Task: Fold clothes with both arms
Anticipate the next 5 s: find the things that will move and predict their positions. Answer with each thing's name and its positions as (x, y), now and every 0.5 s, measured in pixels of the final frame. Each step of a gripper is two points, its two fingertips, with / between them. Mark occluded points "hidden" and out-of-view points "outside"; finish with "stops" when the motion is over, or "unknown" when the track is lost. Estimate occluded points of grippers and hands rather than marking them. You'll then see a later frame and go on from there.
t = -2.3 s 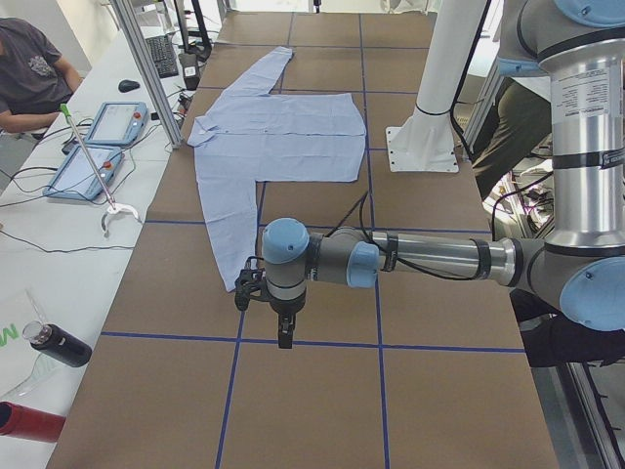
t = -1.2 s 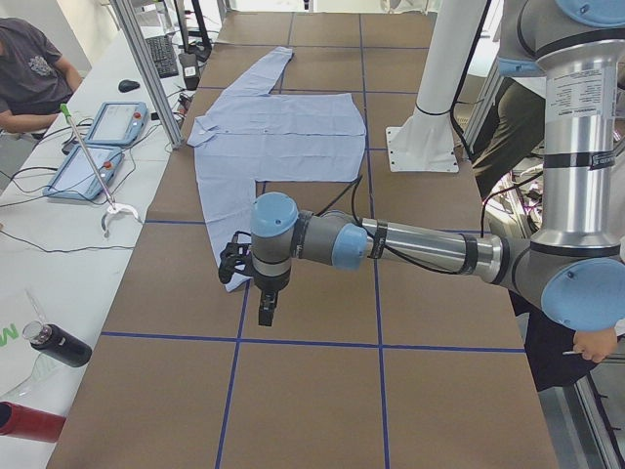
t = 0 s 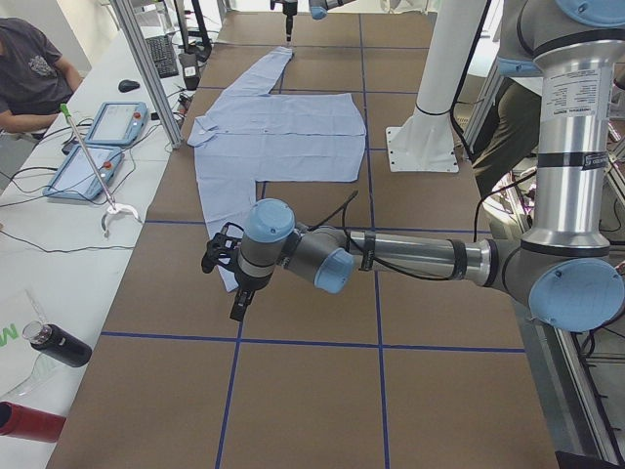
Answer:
robot's right gripper: (289, 41)/(289, 35) (291, 47)/(292, 41) (293, 53)/(294, 46) (291, 54)/(293, 48) stops

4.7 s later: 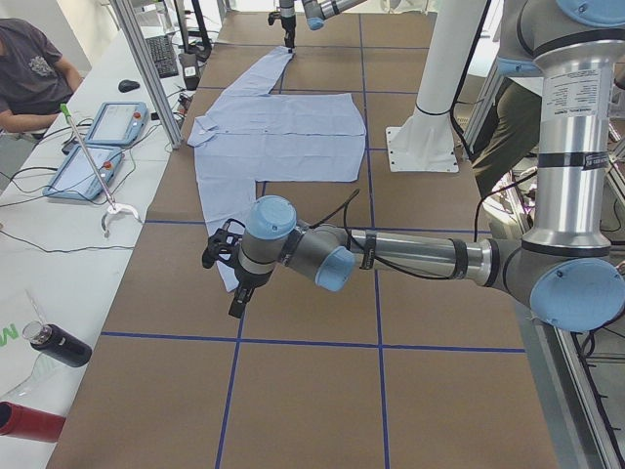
robot's right gripper: (291, 54)/(293, 49) (291, 53)/(291, 52) (282, 43)/(282, 43) (272, 45)/(272, 45) (271, 65)/(270, 64) (263, 82)/(263, 82) (252, 108)/(252, 107) (248, 124)/(248, 123) (251, 134)/(251, 134) (255, 143)/(254, 139) (257, 147)/(254, 133)

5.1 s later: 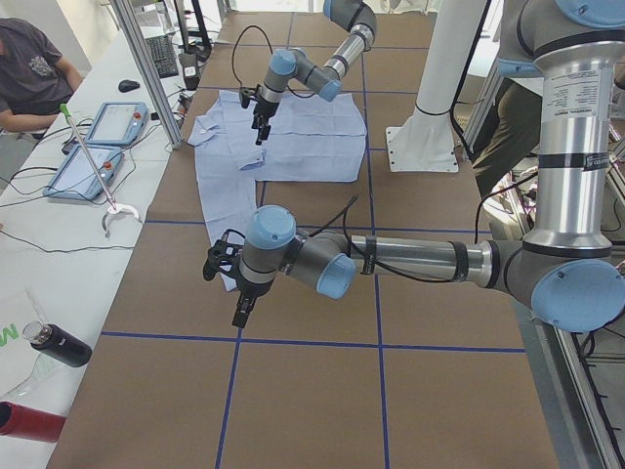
light blue shirt: (266, 153) (266, 153) (266, 153) (266, 153) (266, 153) (266, 153) (266, 152) (267, 150) (269, 147) (271, 143) (274, 138)
robot's left gripper: (240, 321)/(252, 290) (246, 301)/(249, 270) (253, 274)/(249, 249) (243, 286)/(239, 265) (241, 287)/(239, 274) (241, 283)/(240, 278) (239, 274)/(239, 274) (229, 231)/(229, 231) (230, 165)/(230, 165) (238, 124)/(238, 124) (241, 90)/(241, 90)
robot's right gripper: (258, 146)/(254, 131) (262, 117)/(260, 104) (266, 78)/(266, 65) (269, 62)/(267, 50) (270, 62)/(267, 50) (270, 62)/(267, 49) (269, 61)/(267, 49) (274, 58)/(272, 46) (279, 52)/(276, 40) (280, 45)/(277, 34) (279, 42)/(276, 31)

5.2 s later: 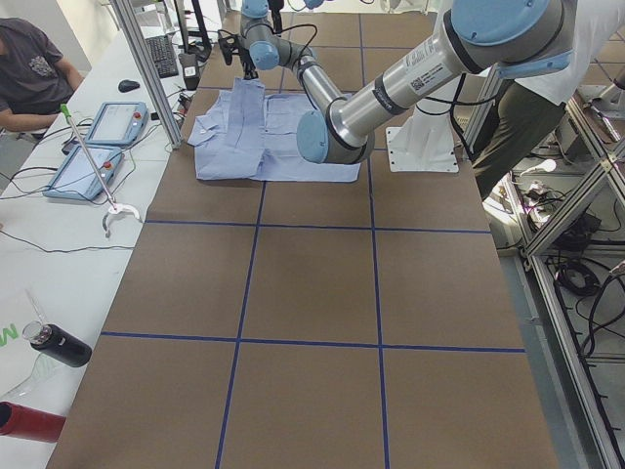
robot's left gripper: (245, 81)/(245, 81) (255, 81)/(255, 81) (271, 94)/(271, 94) (287, 90)/(287, 90) (293, 93)/(289, 78) (291, 111)/(286, 90) (297, 124)/(293, 103) (301, 133)/(298, 112) (301, 134)/(298, 113) (301, 132)/(298, 110) (301, 129)/(298, 107)
robot's right gripper: (280, 42)/(277, 31) (279, 41)/(277, 31) (279, 42)/(277, 32) (281, 44)/(279, 34) (283, 44)/(280, 35) (297, 47)/(295, 39) (318, 71)/(318, 63) (338, 92)/(340, 83) (348, 98)/(350, 88) stops

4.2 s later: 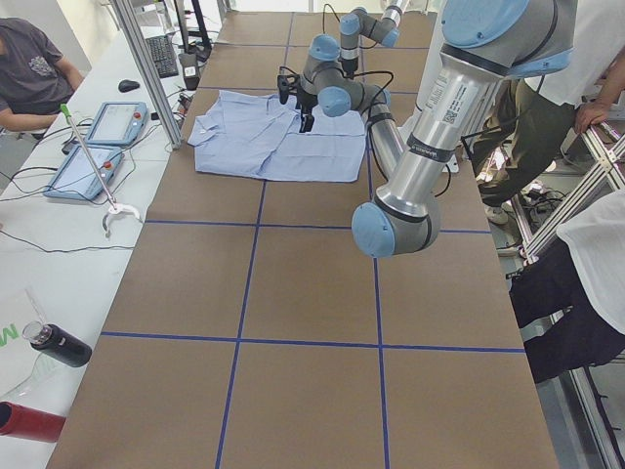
robot's left gripper: (301, 133)/(298, 111) (301, 131)/(298, 109) (301, 128)/(298, 106) (299, 125)/(295, 103) (300, 124)/(296, 101) (300, 127)/(296, 105) (319, 152)/(312, 132) (348, 172)/(340, 156) (344, 184)/(339, 173) (344, 185)/(339, 176) (348, 183)/(344, 174)
robot's right gripper: (349, 98)/(351, 88) (351, 99)/(353, 89) (353, 99)/(354, 92) (353, 99)/(354, 94) (353, 97)/(353, 95) (347, 89)/(347, 89) (343, 84)/(343, 84) stops

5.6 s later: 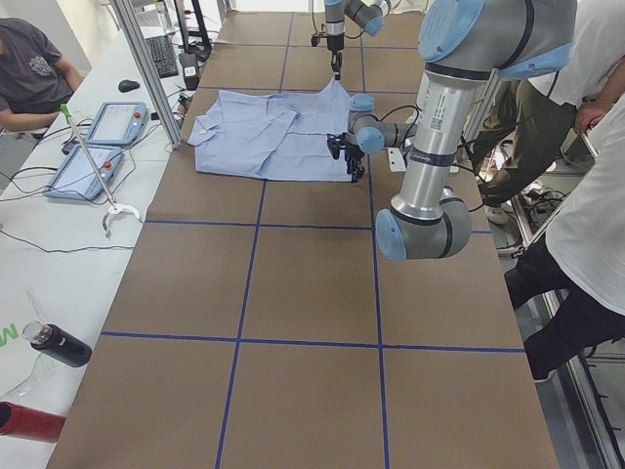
light blue shirt: (277, 136) (277, 135) (277, 135) (276, 135) (275, 135) (288, 136) (302, 137) (316, 138) (311, 141) (304, 144) (300, 147)
robot's left gripper: (353, 183)/(349, 174) (353, 182)/(350, 175) (352, 181)/(350, 176) (351, 177)/(351, 177) (351, 173)/(351, 173) (357, 167)/(357, 167) (373, 158)/(373, 158) (402, 151)/(402, 151) (397, 154)/(397, 154) (366, 151)/(366, 151) (342, 152)/(342, 152)
robot's right gripper: (338, 81)/(338, 81) (336, 80)/(336, 80) (336, 79)/(336, 79) (336, 79)/(336, 79) (336, 79)/(336, 79) (337, 78)/(337, 78) (350, 74)/(350, 74) (375, 65)/(375, 65) (371, 66)/(371, 66) (344, 75)/(344, 75) (319, 76)/(319, 76)

